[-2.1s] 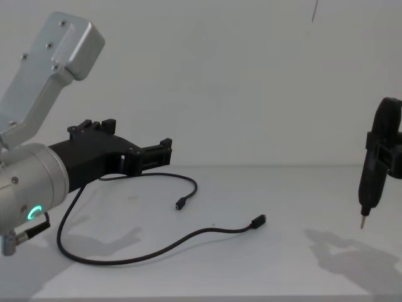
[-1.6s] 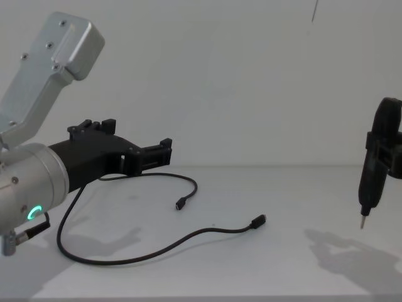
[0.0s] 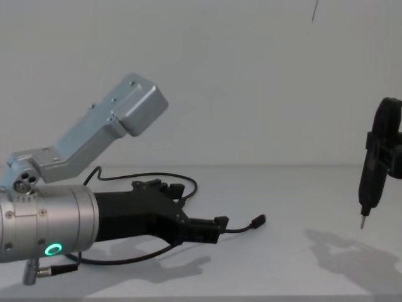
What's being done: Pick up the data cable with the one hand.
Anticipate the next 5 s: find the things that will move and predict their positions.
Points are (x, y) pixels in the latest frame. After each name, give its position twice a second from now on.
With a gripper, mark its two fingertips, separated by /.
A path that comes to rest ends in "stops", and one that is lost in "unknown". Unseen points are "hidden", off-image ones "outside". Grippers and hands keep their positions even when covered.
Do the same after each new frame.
black data cable: (148, 223) (148, 223) (148, 223) (149, 224) (149, 224) (149, 224) (148, 223) (148, 222) (149, 220) (159, 215) (169, 210)
robot's left gripper: (187, 185)/(227, 219) (186, 200)/(225, 234) (192, 212)/(232, 244) (205, 221)/(234, 242) (209, 225)/(233, 243) (211, 228)/(231, 242) (215, 227)/(231, 239) (219, 228)/(225, 232) (219, 225)/(222, 228) (232, 209)/(235, 212) (234, 193)/(237, 196)

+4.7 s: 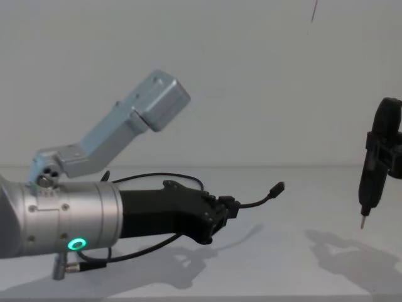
black data cable: (166, 213) (171, 208) (168, 206) stops
black voltage tester pen: (379, 157) (379, 157) (372, 129) (365, 99) (360, 84) (354, 79) (344, 87) (343, 89) (343, 91) (343, 96) (342, 101)
robot's left gripper: (235, 201)/(239, 204) (231, 189)/(234, 192) (228, 185)/(230, 188) stops
robot's right gripper: (373, 140)/(389, 138) (373, 140)/(389, 138) (373, 122)/(388, 121) (365, 81)/(379, 84) (363, 53)/(376, 59) (358, 59)/(371, 66) (346, 66)/(357, 73) (346, 66)/(358, 71) (344, 73)/(356, 78) (343, 84)/(355, 88) (341, 88)/(353, 92)

